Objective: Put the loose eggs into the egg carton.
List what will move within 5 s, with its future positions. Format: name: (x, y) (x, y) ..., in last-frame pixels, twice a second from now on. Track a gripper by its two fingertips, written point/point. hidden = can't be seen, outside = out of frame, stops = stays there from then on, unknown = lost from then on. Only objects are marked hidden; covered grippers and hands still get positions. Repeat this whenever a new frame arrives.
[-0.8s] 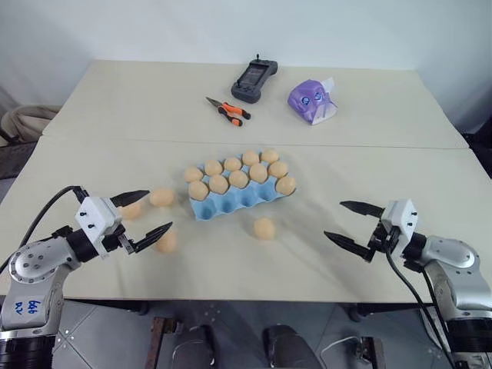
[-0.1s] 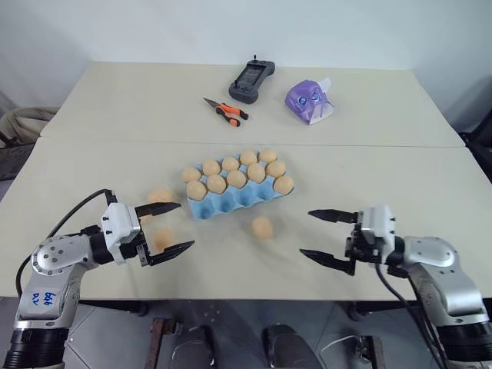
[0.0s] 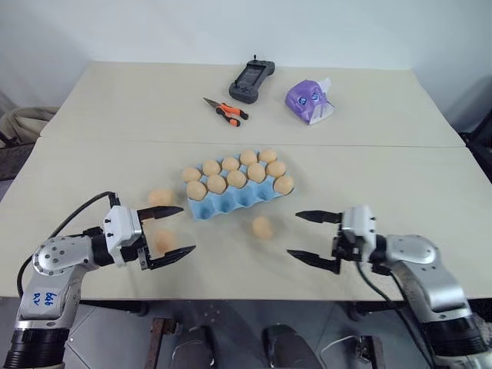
brown egg: (262, 228) (260, 213) (259, 191) (260, 187) (262, 190) (266, 192) (268, 192) (274, 192) stops
brown egg: (165, 241) (163, 241) (163, 241) (160, 243) (161, 243) (165, 242) (168, 242) (189, 216) (248, 181) (253, 195) (254, 196)
brown egg: (138, 218) (137, 220) (136, 220) (132, 222) (133, 222) (137, 221) (139, 221) (144, 218) (149, 217) stops
brown egg: (161, 198) (160, 198) (160, 198) (157, 199) (158, 199) (161, 199) (163, 198) (170, 196) stops
left gripper: (184, 209)/(196, 246) (177, 213)/(192, 248) (169, 215)/(187, 249) (158, 214)/(181, 244) (123, 234)/(152, 258) (133, 237)/(162, 259) (159, 232)/(183, 247) (183, 207)/(207, 219) (243, 172)/(263, 188) (254, 169)/(269, 200) (159, 185)/(184, 214)
right gripper: (295, 214)/(287, 251) (271, 202)/(261, 229) (252, 181)/(242, 199) (259, 165)/(247, 194) (292, 199)/(286, 235) (307, 216)/(305, 254) (306, 215)/(302, 251) (319, 209)/(309, 243) (337, 218)/(320, 248) (339, 220)/(318, 250) (304, 195)/(291, 230)

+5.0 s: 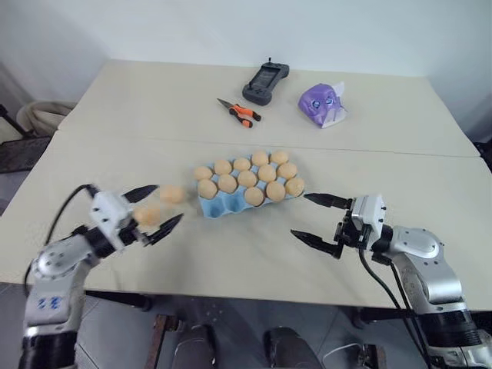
brown egg: (148, 216) (148, 216) (144, 219) (151, 214) (204, 197) (227, 197) (232, 202) (234, 202) (232, 202) stops
brown egg: (172, 194) (171, 195) (167, 196) (170, 195) (170, 195) (169, 196) (171, 196) (172, 195) (170, 197) (178, 192) (197, 198)
left gripper: (159, 185)/(184, 214) (142, 195)/(170, 217) (136, 205)/(163, 222) (148, 205)/(168, 214) (206, 187)/(220, 202) (210, 177)/(227, 202) (139, 205)/(166, 228) (125, 206)/(154, 225) (153, 187)/(178, 204) (179, 178)/(196, 192) (202, 177)/(216, 196)
right gripper: (304, 195)/(291, 230) (297, 204)/(288, 240) (293, 211)/(286, 247) (295, 211)/(287, 246) (308, 211)/(295, 245) (311, 211)/(296, 245) (309, 210)/(296, 244) (308, 208)/(297, 242) (309, 207)/(296, 241) (310, 207)/(297, 241) (312, 210)/(298, 243)

